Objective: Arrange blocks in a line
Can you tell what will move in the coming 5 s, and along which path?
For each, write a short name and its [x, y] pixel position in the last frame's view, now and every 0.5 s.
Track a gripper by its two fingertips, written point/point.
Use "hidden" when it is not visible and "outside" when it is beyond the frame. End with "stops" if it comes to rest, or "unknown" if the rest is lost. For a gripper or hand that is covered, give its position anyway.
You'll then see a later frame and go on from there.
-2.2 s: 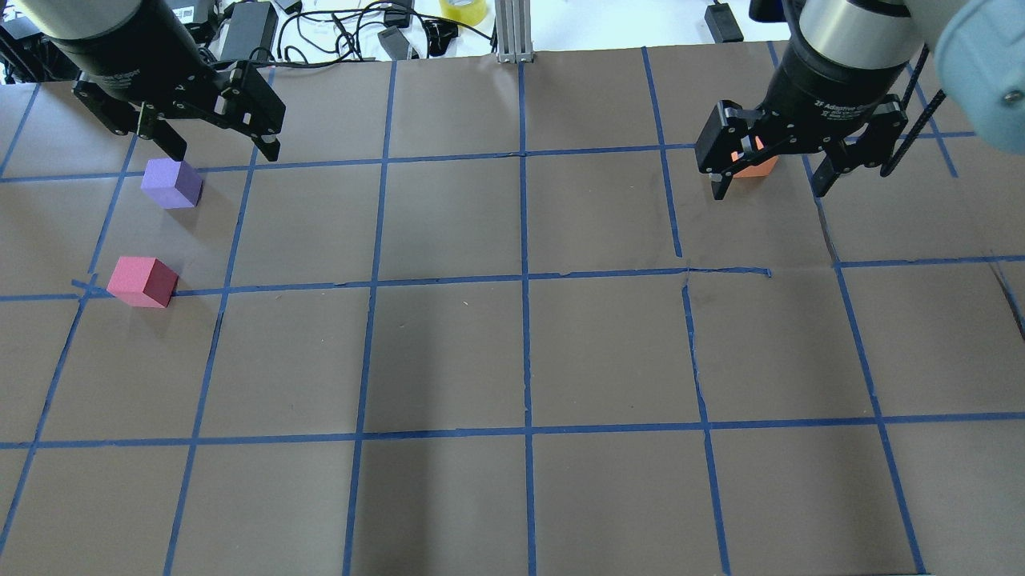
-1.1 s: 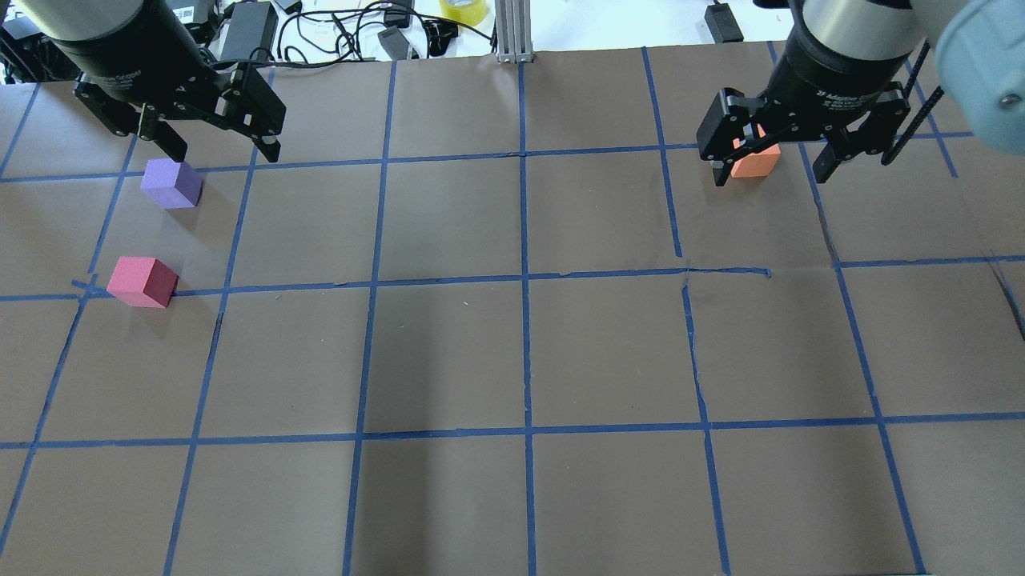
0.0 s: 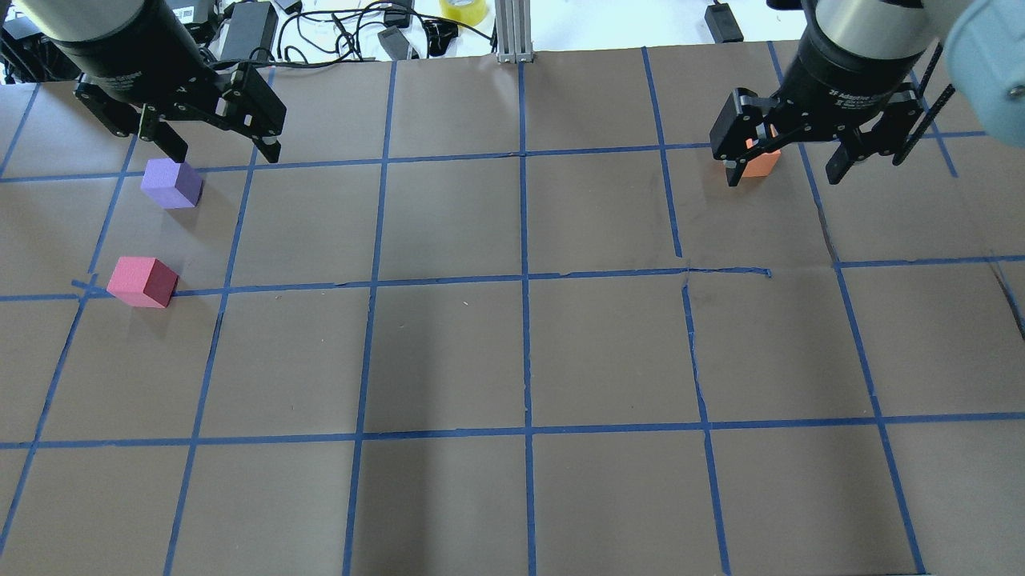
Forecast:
orange block: [753, 155] [753, 155] [753, 155] [753, 155] [753, 155] [750, 152] [746, 146] [742, 140] [687, 144] [596, 156] [525, 171]
robot's right gripper: [735, 178]/[827, 176] [754, 175]/[842, 177] [743, 152]/[813, 147] [743, 141]/[801, 130] [741, 148]/[796, 138] [736, 153]/[789, 145] [734, 149]/[784, 143] [740, 141]/[771, 137] [670, 126]/[702, 123] [566, 141]/[598, 141] [509, 163]/[540, 163]

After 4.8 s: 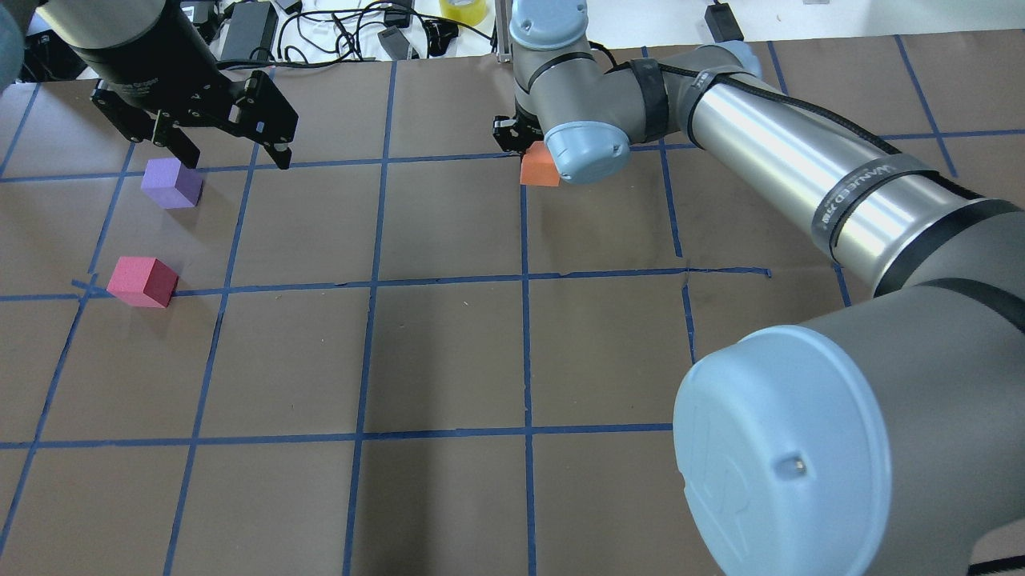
orange block: [541, 163] [507, 181] [501, 192] [498, 195] [497, 195] [497, 195] [497, 195] [497, 195] [495, 195] [492, 195] [451, 184]
robot's left gripper: [200, 162]/[284, 162] [201, 163]/[285, 162] [214, 157]/[295, 154] [214, 147]/[293, 142] [219, 156]/[296, 152] [290, 183]/[356, 178] [396, 190]/[454, 180] [453, 191]/[506, 183] [466, 196]/[517, 188] [469, 200]/[519, 192] [472, 199]/[511, 198]
robot's right gripper: [529, 155]/[560, 155] [494, 175]/[525, 174] [490, 189]/[520, 188] [473, 191]/[523, 191] [479, 160]/[536, 161] [563, 118]/[634, 115] [649, 140]/[727, 130] [690, 144]/[767, 130] [702, 131]/[782, 115] [704, 151]/[785, 136] [696, 176]/[777, 163]

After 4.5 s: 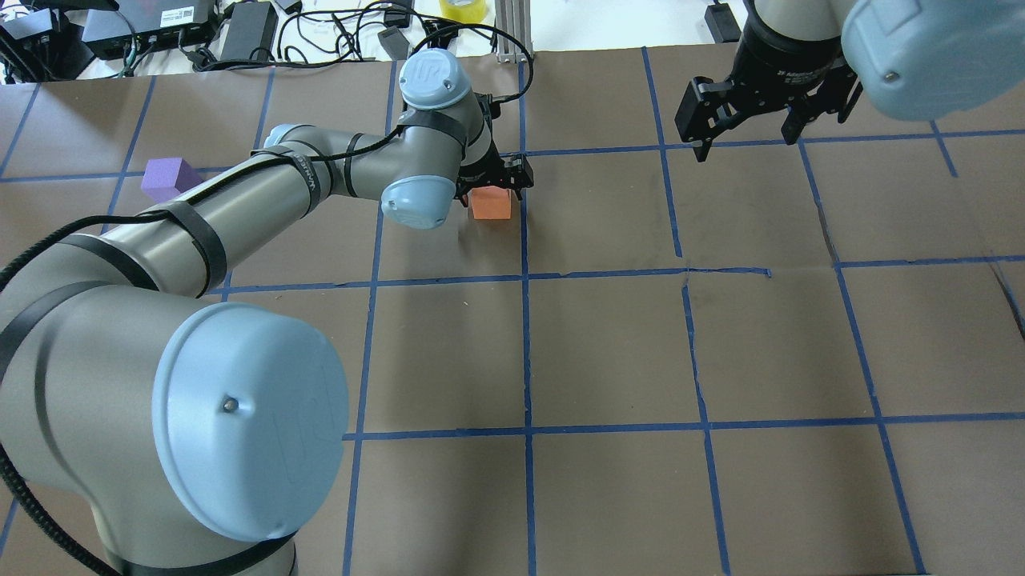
orange block: [492, 195] [449, 184] [406, 172] [274, 171] [164, 183] [129, 195] [137, 211] [151, 227] [159, 231] [161, 233] [150, 235]
robot's left gripper: [469, 200]/[519, 193] [473, 199]/[509, 198] [413, 176]/[442, 179] [264, 169]/[295, 174] [140, 187]/[172, 192] [128, 202]/[158, 206] [134, 220]/[163, 224] [150, 232]/[178, 234] [157, 234]/[183, 235] [152, 233]/[188, 235] [126, 235]/[165, 237]
robot's right gripper: [703, 154]/[784, 138] [696, 176]/[777, 164] [697, 176]/[779, 163] [702, 176]/[783, 162] [701, 176]/[783, 162] [698, 175]/[779, 162] [699, 174]/[782, 160] stops

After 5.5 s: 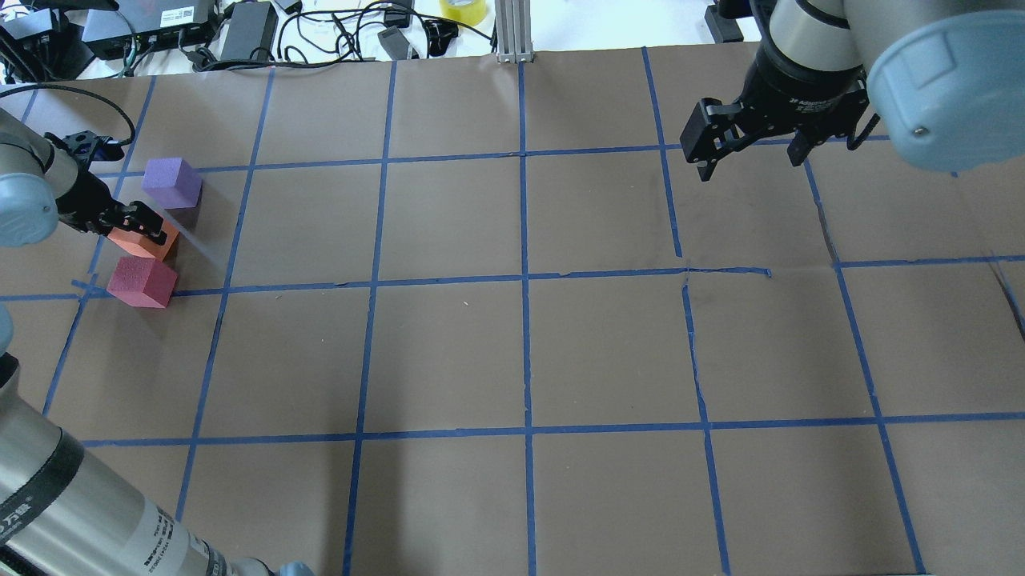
orange block: [143, 237] [164, 234] [172, 234] [170, 233] [163, 232] stops
robot's left gripper: [126, 237]/[165, 238] [152, 229]/[190, 230] [165, 227]/[203, 229] [151, 230]/[190, 231] [146, 230]/[185, 231] [145, 232]/[187, 233] [118, 224]/[169, 227] [72, 196]/[133, 202] [182, 145]/[247, 172] [214, 162]/[288, 180] [196, 169]/[275, 182]

